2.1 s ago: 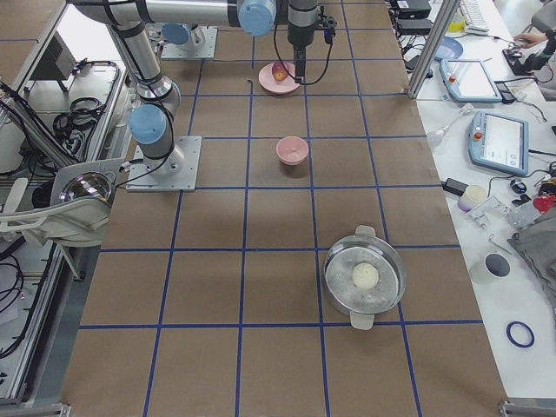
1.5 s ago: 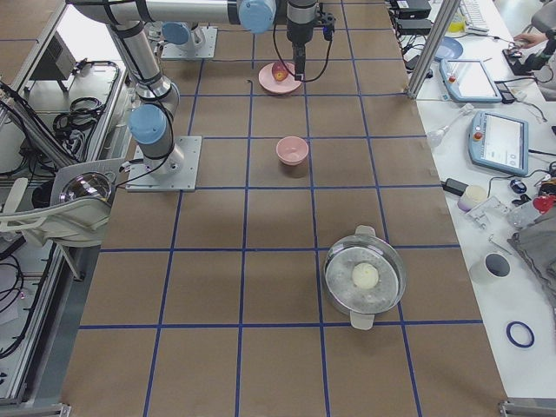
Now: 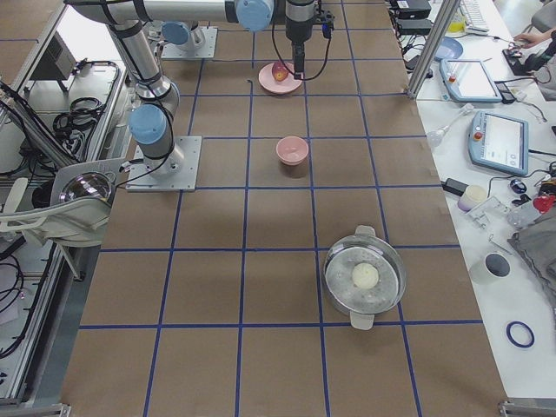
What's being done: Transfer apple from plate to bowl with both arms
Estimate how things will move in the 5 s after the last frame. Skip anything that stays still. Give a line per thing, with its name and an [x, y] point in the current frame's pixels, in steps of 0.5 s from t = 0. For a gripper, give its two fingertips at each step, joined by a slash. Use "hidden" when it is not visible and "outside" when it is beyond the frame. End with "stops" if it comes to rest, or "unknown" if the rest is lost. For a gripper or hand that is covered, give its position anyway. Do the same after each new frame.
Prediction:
red apple: [280, 71] [280, 71] [280, 71] hidden hidden [283, 67] [292, 54] [300, 42] stops
pink bowl: [292, 150] [292, 150] [292, 150] [292, 150] [292, 150] [293, 148] [294, 140] [296, 130] [293, 115] [287, 109] [284, 108]
left gripper: outside outside outside outside [284, 70]/[284, 62] [287, 71]/[287, 63] [296, 58]/[295, 50] [304, 47]/[303, 39] stops
right gripper: [298, 79]/[298, 72] [301, 94]/[301, 87] [304, 109]/[304, 102] [303, 136]/[304, 128] [299, 163]/[300, 155] [297, 168]/[298, 159] [299, 158]/[300, 152] [300, 146]/[301, 142] [297, 130]/[297, 125] [291, 123]/[291, 118] [289, 121]/[289, 116]

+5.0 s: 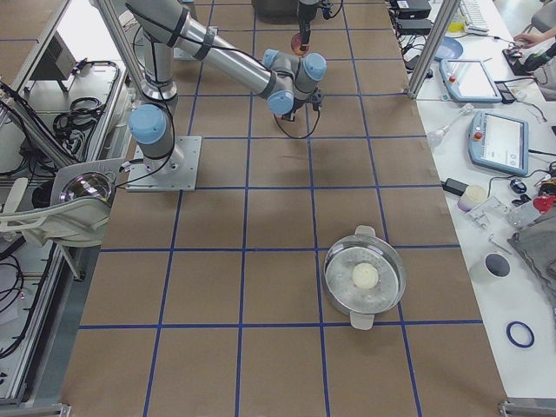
red apple: [299, 44] [299, 46] hidden hidden [283, 98] [283, 105] stops
left gripper: [303, 50]/[302, 43] [304, 52]/[303, 44] [302, 59]/[301, 51] [293, 85]/[292, 77] [287, 103]/[286, 94] [286, 110]/[285, 100] [287, 97]/[286, 88] [289, 78]/[288, 70] [290, 59]/[290, 51] outside outside
right gripper: [288, 121]/[288, 116] [294, 122]/[295, 115] [304, 121]/[304, 113] [309, 120]/[310, 112] [313, 117]/[314, 109] [317, 113]/[318, 105] [317, 106]/[317, 98] [315, 98]/[316, 90] [313, 89]/[314, 83] [310, 86]/[311, 79] [307, 82]/[308, 75]

